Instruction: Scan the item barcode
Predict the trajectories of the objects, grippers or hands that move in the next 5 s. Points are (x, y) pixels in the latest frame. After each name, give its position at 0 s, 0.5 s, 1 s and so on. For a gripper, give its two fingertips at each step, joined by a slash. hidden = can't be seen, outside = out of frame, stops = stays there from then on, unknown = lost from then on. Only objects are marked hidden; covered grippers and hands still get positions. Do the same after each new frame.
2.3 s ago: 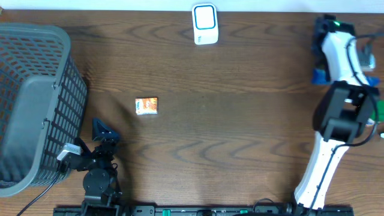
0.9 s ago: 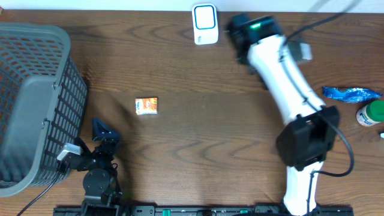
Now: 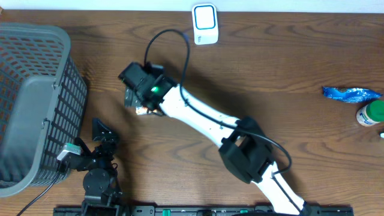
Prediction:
robot's right gripper: (131, 99)/(160, 102) (140, 111)/(162, 108) (167, 116)/(181, 109) (172, 108)/(195, 97) (162, 100)/(164, 100) (167, 114)/(167, 114) (178, 113)/(178, 113) (156, 104)/(162, 104) (169, 99)/(169, 99) (182, 109)/(182, 109) (196, 115)/(206, 115)

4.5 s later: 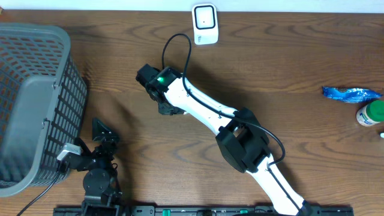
small orange and white packet: hidden hidden (190, 102) (190, 102) (190, 103) (196, 108) (208, 114) (207, 112) (207, 99) (209, 53) hidden
robot's right gripper: (182, 109)/(182, 109) (196, 115)/(206, 115) (191, 96)/(216, 110) (187, 86)/(201, 110) (184, 96)/(197, 116) (189, 106)/(200, 117) (203, 115)/(218, 121) (198, 113)/(213, 118) (199, 108)/(212, 113) (203, 29)/(216, 31) (195, 3)/(210, 4)

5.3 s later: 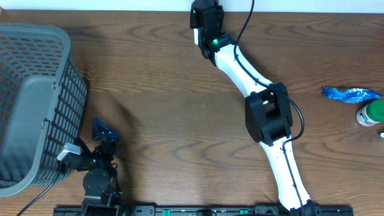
robot's right gripper: (198, 3)/(213, 4) (209, 7)/(224, 7) (315, 19)/(331, 19) (377, 60)/outside outside outside outside outside (349, 85)/outside (315, 105)/(354, 109) (303, 112)/(337, 118)

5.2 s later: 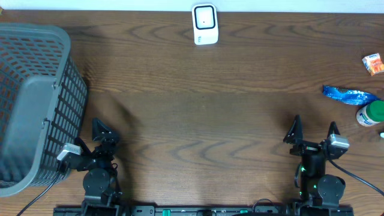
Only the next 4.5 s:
robot's left gripper: (78, 139)/(94, 120) (78, 139)/(94, 120) (78, 139)/(94, 120) (78, 139)/(94, 120) (78, 139)/(94, 120) (82, 132)/(110, 119) (89, 126)/(122, 121) stops
robot's right gripper: (298, 115)/(331, 121) (293, 119)/(324, 126) stops

